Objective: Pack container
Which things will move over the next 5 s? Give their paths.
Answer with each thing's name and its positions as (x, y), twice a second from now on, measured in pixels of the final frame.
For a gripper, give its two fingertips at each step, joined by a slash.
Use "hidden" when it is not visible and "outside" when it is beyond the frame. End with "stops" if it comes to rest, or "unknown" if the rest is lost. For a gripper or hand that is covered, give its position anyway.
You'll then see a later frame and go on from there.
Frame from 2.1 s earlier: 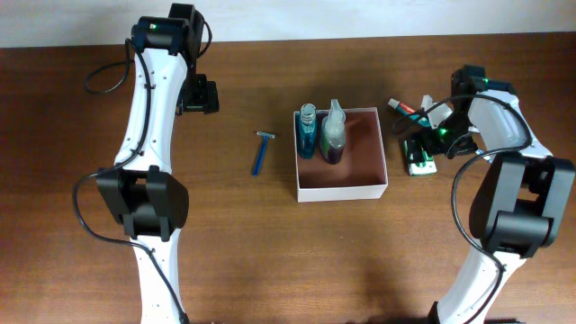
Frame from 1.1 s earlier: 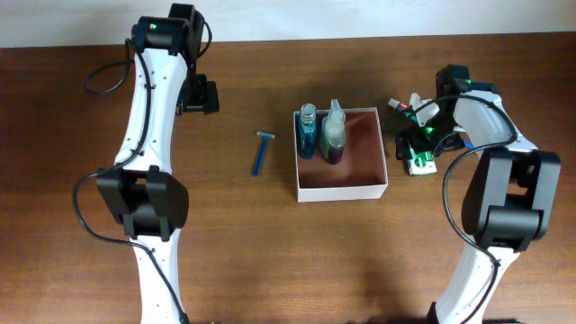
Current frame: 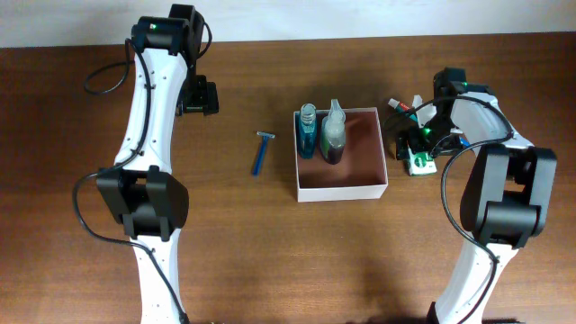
green and white soap box: (419, 157) (419, 157) (419, 157) (423, 156) (426, 155) (430, 147) (419, 135) (396, 125) (374, 119) (370, 129) (356, 140)
robot's right gripper: (399, 158)/(435, 155) (403, 160)/(439, 156) (405, 160)/(439, 156) (409, 158)/(436, 154) (413, 156)/(432, 154) (415, 156)/(433, 154) (424, 119)/(442, 118) (382, 117)/(401, 115) (360, 116)/(379, 114) (357, 127)/(375, 124) (353, 126)/(376, 123)

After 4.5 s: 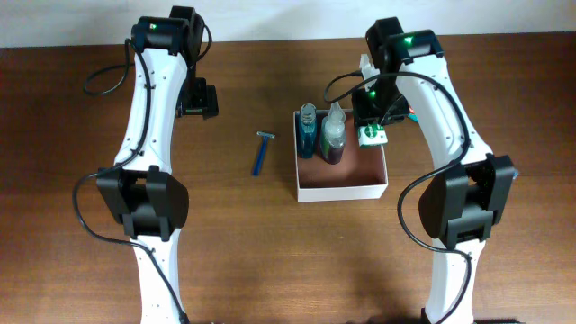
green and white soap box: (370, 129) (356, 140) (360, 140) stops
robot's left gripper: (159, 120)/(204, 118) (159, 120)/(204, 118) (159, 120)/(204, 118) (159, 120)/(204, 118) (159, 120)/(204, 118) (159, 120)/(204, 118) (159, 120)/(204, 118) (159, 120)/(204, 118) (160, 115)/(205, 112) (160, 115)/(205, 112) (155, 109)/(200, 107)
robot's right gripper: (357, 127)/(375, 124) (353, 126)/(376, 123) (354, 124)/(374, 122) (363, 126)/(364, 126) (363, 135)/(363, 135) (359, 130)/(359, 130) (355, 127)/(355, 127) (374, 86)/(387, 86) (425, 89)/(466, 88) (418, 94)/(453, 76) (404, 112)/(434, 95)

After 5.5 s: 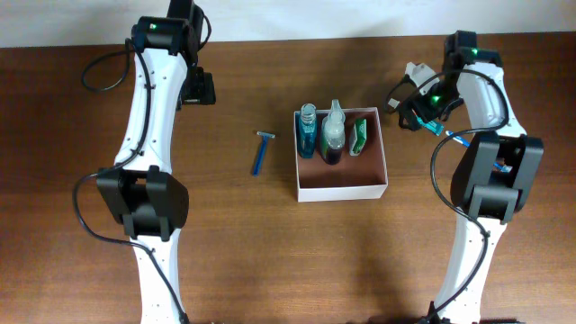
red and teal toothpaste tube: (417, 117) (417, 117) (417, 118) (417, 118) (417, 118) (417, 117) (419, 112) (418, 96) (383, 98) (381, 107) (359, 148)
robot's right gripper: (401, 126)/(429, 110) (400, 134)/(425, 118) (407, 125)/(420, 116) (408, 126)/(419, 119) (412, 126)/(420, 121) (414, 123)/(419, 120) (419, 116)/(423, 115) (413, 100)/(418, 100) (374, 102)/(379, 102) (377, 104)/(383, 104) (378, 133)/(384, 133)

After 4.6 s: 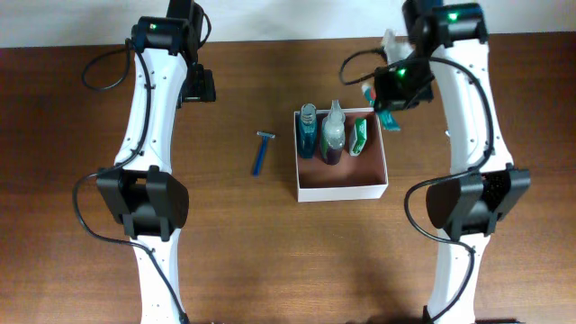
red and teal toothpaste tube: (382, 108) (356, 154) (339, 173) stops
robot's right gripper: (375, 111)/(381, 111) (379, 133)/(385, 133) (372, 125)/(393, 124) (440, 97)/(479, 112) (459, 88)/(481, 125) (463, 112)/(455, 147) (487, 129)/(473, 161) (498, 132)/(483, 163) (488, 139)/(474, 169) (485, 141)/(471, 170) (481, 140)/(464, 167)

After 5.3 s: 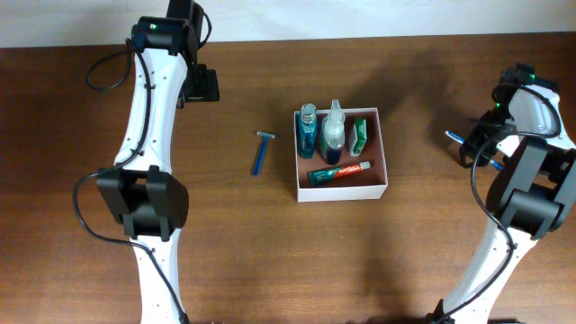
blue and white toothbrush: (481, 154) (480, 157) (480, 155) (484, 145) (496, 117) (458, 92) (417, 92) (402, 113) (386, 134) (373, 148) (367, 157)
robot's right gripper: (478, 144)/(464, 165) (475, 156)/(471, 163) (475, 160)/(474, 161) (475, 160)/(475, 160) (500, 110)/(500, 110) (464, 78)/(464, 78) (409, 79)/(410, 79) (387, 130)/(387, 130) (377, 144)/(377, 144) (371, 142)/(372, 142) (366, 152)/(369, 153)

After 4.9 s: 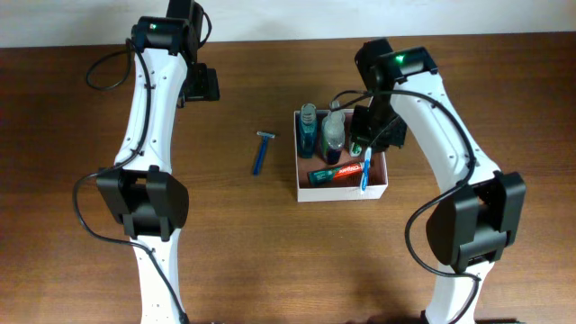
robot's left gripper: (161, 101)/(205, 98) (161, 101)/(205, 98) (161, 101)/(205, 98) (167, 103)/(210, 99) (189, 106)/(231, 103) (215, 110)/(257, 114) (229, 135)/(264, 141) (243, 145)/(278, 158) (243, 150)/(277, 163) (242, 152)/(276, 163) (247, 156)/(270, 164)
robot's right gripper: (365, 150)/(369, 151) (365, 153)/(369, 154) (366, 107)/(404, 121) (499, 85)/(536, 118) (527, 135)/(563, 168) (524, 140)/(559, 173) stops

